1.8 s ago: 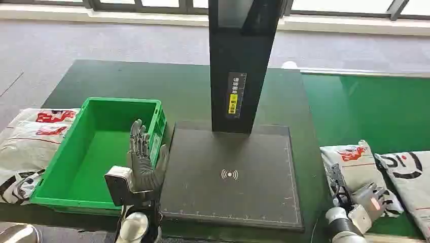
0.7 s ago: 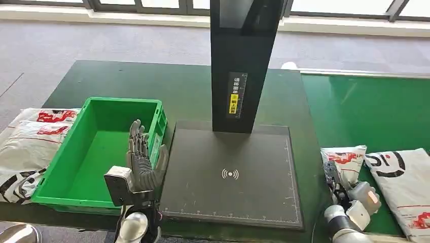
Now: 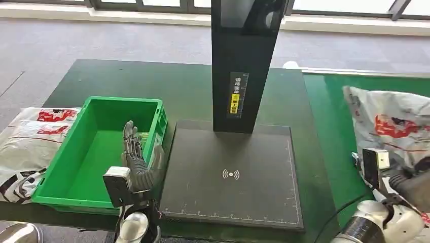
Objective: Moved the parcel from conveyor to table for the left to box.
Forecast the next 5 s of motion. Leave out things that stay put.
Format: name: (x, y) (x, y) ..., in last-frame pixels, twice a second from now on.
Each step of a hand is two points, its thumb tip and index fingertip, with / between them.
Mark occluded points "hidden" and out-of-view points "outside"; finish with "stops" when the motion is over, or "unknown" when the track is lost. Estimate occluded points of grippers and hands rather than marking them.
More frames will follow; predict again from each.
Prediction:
white plastic mailer parcel with red logo: (395, 133) (391, 111) (270, 125) (257, 132) (234, 156) (233, 158) (237, 148) (251, 143) (253, 145) (255, 154) (257, 159)
white plastic mailer parcel with black lettering: (400, 193) (394, 193) (388, 193) (381, 192) (376, 191) (370, 191) (365, 191) stops
left robot hand: (159, 146)/(132, 121) (158, 146)/(131, 122) (161, 146)/(134, 121) (161, 145)/(134, 121) (161, 145)/(134, 121) (161, 145)/(134, 121) (162, 146)/(135, 121) (162, 146)/(136, 122) (164, 146)/(137, 123) (165, 146)/(140, 122) (166, 147)/(141, 122)
right robot hand: (384, 160)/(403, 161) (390, 154)/(410, 158) (300, 146)/(316, 137) (288, 149)/(301, 139) (270, 146)/(277, 132) (269, 148)/(284, 128) (269, 146)/(280, 128) (272, 151)/(286, 128) (273, 152)/(285, 128) (274, 152)/(282, 128) (274, 151)/(280, 126)

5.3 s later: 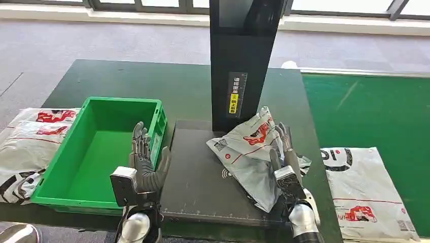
white plastic mailer parcel with red stripe: hidden hidden hidden hidden hidden (428, 152) (426, 158) (424, 164) (422, 171) (420, 176) (417, 181)
left robot hand: (167, 148)/(142, 122) (181, 148)/(157, 119) (208, 147)/(189, 116) (236, 146)/(222, 113) (238, 147)/(226, 114) (238, 147)/(226, 115) (238, 147)/(226, 115) (238, 147)/(226, 115) (238, 147)/(226, 115) (238, 147)/(226, 115) (242, 153)/(231, 120)
right robot hand: (273, 150)/(279, 124) (304, 139)/(332, 115) (302, 135)/(336, 113) (301, 131)/(341, 111) stops

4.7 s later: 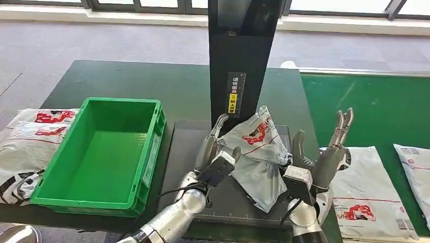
white plastic mailer parcel with red logo: (257, 159) (257, 159) (259, 161) (259, 162) (260, 163) (261, 170) (261, 178) (259, 172) (224, 135) (164, 109) (115, 113)
white plastic mailer parcel with red stripe: (419, 179) (417, 182) (414, 182) (412, 183) stops
left robot hand: (238, 147)/(226, 115) (245, 157)/(234, 124) (248, 169)/(239, 138) (250, 173)/(241, 144) (251, 174)/(242, 146) (255, 179)/(245, 160) (252, 183)/(244, 169) (254, 178)/(247, 163) (212, 148)/(201, 131) (149, 130)/(134, 114) (105, 138)/(87, 124)
right robot hand: (300, 131)/(340, 111) (302, 131)/(342, 111) (300, 130)/(339, 111) (300, 130)/(338, 111) (300, 130)/(337, 111) (300, 129)/(338, 110) (301, 129)/(339, 110) (303, 131)/(341, 113) (307, 134)/(345, 116) (311, 137)/(350, 119) (313, 138)/(352, 121)

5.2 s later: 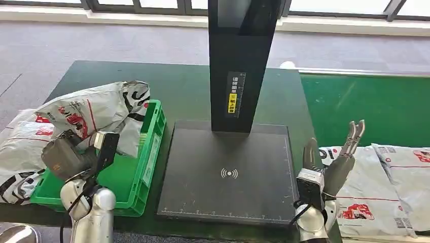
white plastic mailer parcel with red logo: (99, 117) (104, 125) (105, 126) (101, 125) (98, 125) (101, 126) (107, 133) (104, 132) (85, 133) (66, 134) (78, 129)
left robot hand: (92, 143)/(72, 132) (89, 140)/(59, 130) (87, 141)/(44, 122) (85, 141)/(42, 126) (83, 141)/(40, 127) (81, 141)/(41, 125) (88, 141)/(45, 118) (86, 141)/(40, 116) (65, 144)/(23, 127) (50, 146)/(1, 131) (72, 140)/(11, 110)
right robot hand: (313, 139)/(353, 122) (313, 139)/(353, 122) (313, 140)/(353, 123) (313, 140)/(353, 123) (312, 140)/(351, 123) (311, 141)/(348, 124) (312, 142)/(349, 125) (310, 143)/(346, 125) (308, 143)/(343, 125) (307, 144)/(339, 125) (306, 146)/(338, 127)

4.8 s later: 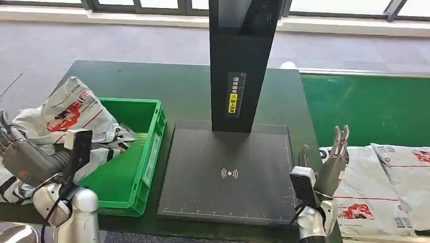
white plastic mailer parcel with red logo: (74, 131) (84, 127) (92, 125) (91, 129) (95, 141) (99, 147) (100, 146) (102, 144) (105, 153) stops
left robot hand: (69, 141)/(3, 112) (77, 138)/(22, 106) (83, 137)/(38, 104) (82, 139)/(38, 109) (87, 149)/(43, 127) (96, 153)/(54, 136) (104, 149)/(67, 133) (113, 144)/(79, 130) (104, 139)/(71, 126) (87, 136)/(40, 124) (119, 133)/(89, 107)
right robot hand: (306, 146)/(337, 127) (308, 146)/(339, 128) (308, 147)/(339, 128) (307, 147)/(338, 128) (307, 148)/(338, 129) (307, 150)/(337, 131) (307, 152)/(337, 132) (307, 154)/(337, 134) (310, 156)/(341, 138) (312, 156)/(343, 139) (317, 152)/(335, 128)

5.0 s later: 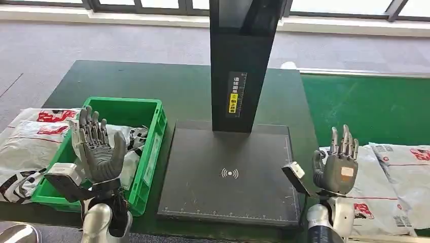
white plastic mailer parcel with black lettering: (363, 192) (363, 191) (362, 191) (361, 190) (363, 186) (376, 172) (390, 158) (376, 148) (347, 139) (286, 141) (266, 155)
white plastic mailer parcel with red stripe: (411, 184) (410, 184) (409, 183) (406, 183) (403, 183) (401, 183) (399, 183) (394, 183) (387, 183) (375, 182) (367, 181)
left robot hand: (119, 133)/(89, 107) (127, 135)/(101, 106) (136, 136)/(113, 105) (139, 137)/(118, 104) (138, 137)/(116, 104) (137, 135)/(114, 104) (135, 134)/(112, 104) (135, 134)/(112, 105) (135, 135)/(113, 106) (139, 136)/(116, 107) (140, 137)/(118, 107)
right robot hand: (317, 152)/(335, 128) (324, 165)/(346, 149) (330, 179)/(357, 169) (335, 184)/(358, 179) (341, 182)/(357, 179) (355, 173)/(375, 171) (370, 164)/(392, 162) (359, 161)/(379, 154) (337, 156)/(354, 145) (288, 150)/(303, 135) (268, 154)/(279, 141)

